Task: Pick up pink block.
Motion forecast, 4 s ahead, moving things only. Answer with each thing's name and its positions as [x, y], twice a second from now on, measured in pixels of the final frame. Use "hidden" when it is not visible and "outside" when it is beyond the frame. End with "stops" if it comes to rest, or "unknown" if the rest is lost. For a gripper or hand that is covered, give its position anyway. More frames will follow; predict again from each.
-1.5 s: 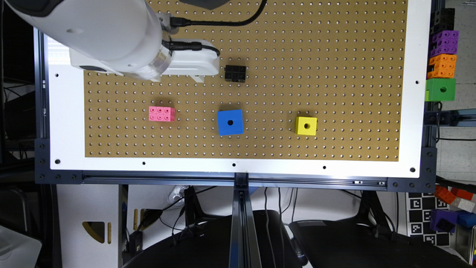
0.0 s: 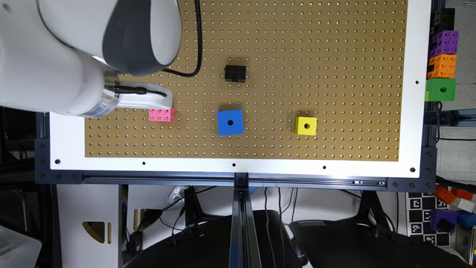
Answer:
gripper: [139, 104] [147, 107] [153, 110] [158, 111] [162, 115] [163, 116] [163, 116] [158, 115] [149, 113]

